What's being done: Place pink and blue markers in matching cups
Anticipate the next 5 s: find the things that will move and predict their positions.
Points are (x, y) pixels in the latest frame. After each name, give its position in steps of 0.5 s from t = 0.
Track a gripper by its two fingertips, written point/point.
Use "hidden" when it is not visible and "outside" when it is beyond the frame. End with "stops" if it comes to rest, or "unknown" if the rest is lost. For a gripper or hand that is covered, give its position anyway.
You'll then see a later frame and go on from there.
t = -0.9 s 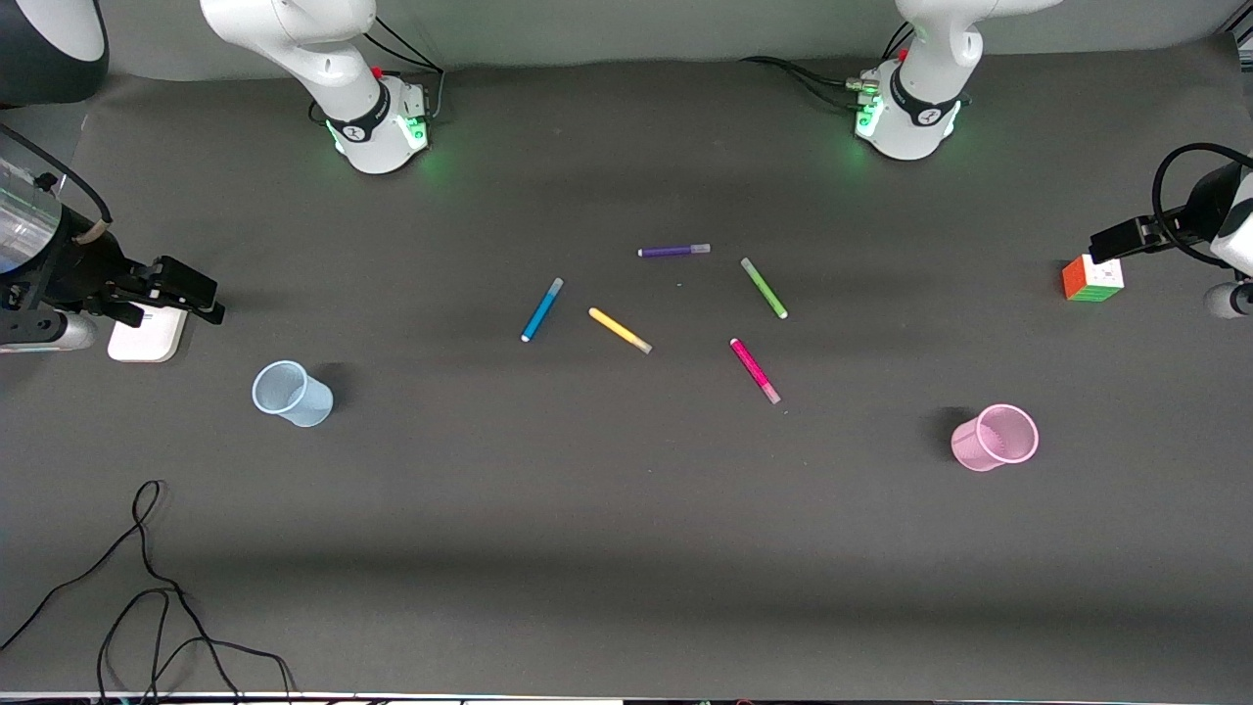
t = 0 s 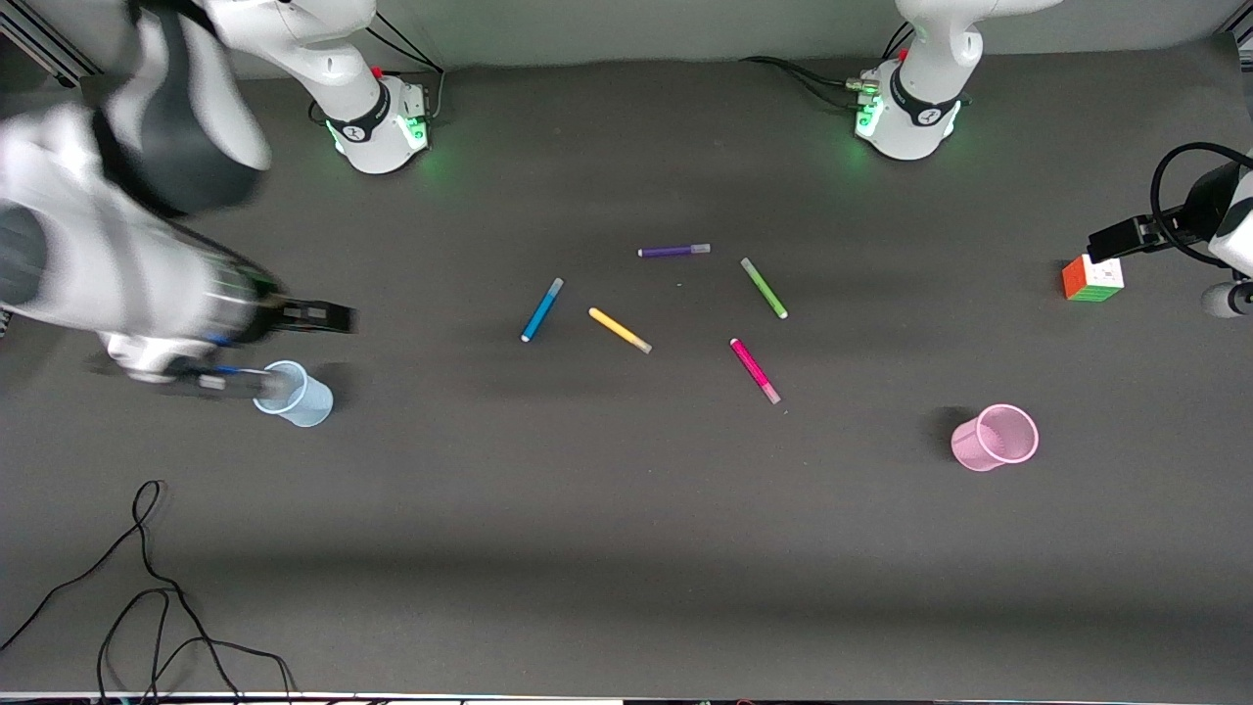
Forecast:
blue marker: (542, 309) (542, 309) (542, 309) (542, 309) (542, 309) (531, 311) (461, 324) (369, 346) (287, 379) (261, 398) (274, 398)
pink marker: (754, 370) (754, 370) (754, 370) (754, 370) (754, 370) (754, 370) (757, 369) (770, 366) (863, 369) (944, 378) (968, 388)
robot's left gripper: (1093, 254)/(1177, 238) (1041, 261)/(1122, 250) (899, 360)/(965, 354) (788, 414)/(841, 397) (745, 401)/(787, 378) (732, 375)/(762, 357) (734, 361)/(753, 350) (741, 353)/(749, 348) (832, 348)/(841, 342) (972, 363)/(981, 358) (977, 371)/(984, 366)
robot's right gripper: (284, 322)/(348, 325) (453, 321)/(507, 332) (495, 325)/(540, 343) (498, 320)/(539, 339) (519, 322)/(538, 331) (526, 326)/(533, 329) (469, 335)/(478, 338) (353, 357)/(364, 358) (257, 399)/(269, 398) (230, 410)/(241, 407) (243, 397)/(255, 394)

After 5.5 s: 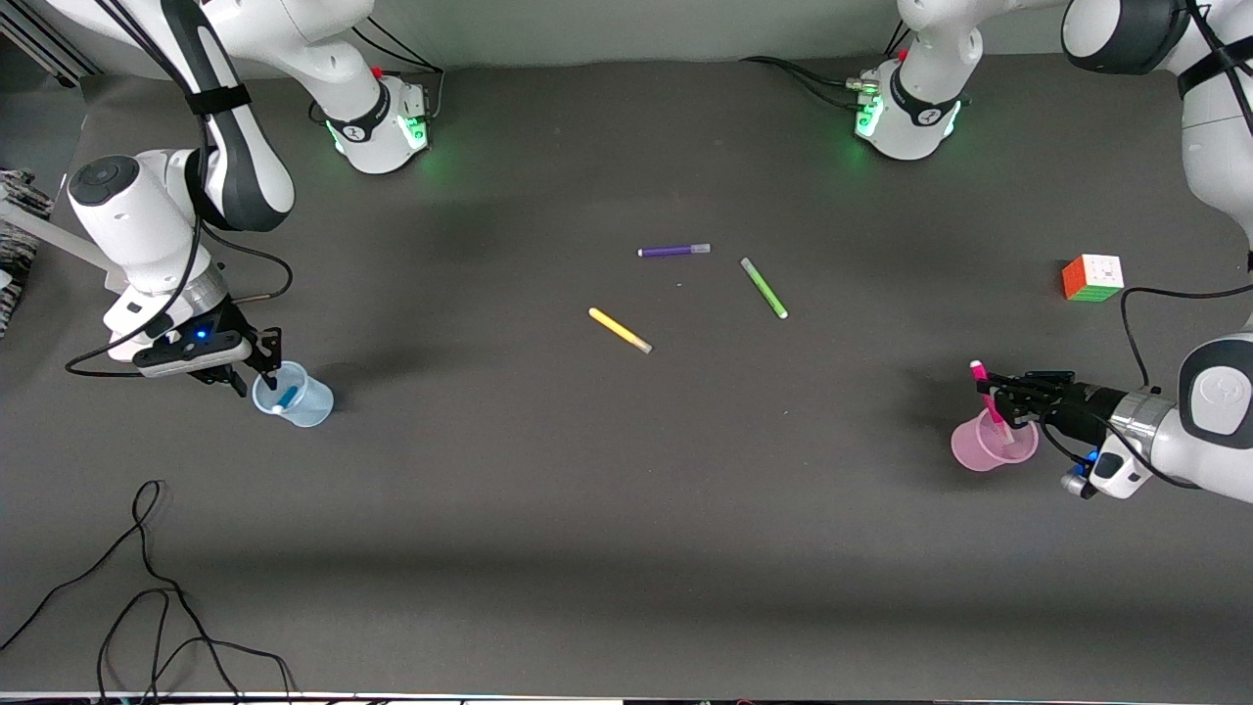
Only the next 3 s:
pink marker: (993, 400) (993, 419) (997, 429) stops
robot's left gripper: (978, 384)/(985, 380) (982, 387)/(991, 382) (974, 396)/(1005, 377) (982, 388)/(1039, 374) (1015, 311)/(1084, 297) (1057, 253)/(1136, 237) (1047, 256)/(1126, 241)
robot's right gripper: (245, 393)/(270, 387) (223, 388)/(283, 375) (184, 365)/(250, 349) (147, 324)/(221, 307) (110, 278)/(188, 266) (141, 283)/(217, 271) (146, 289)/(220, 279)

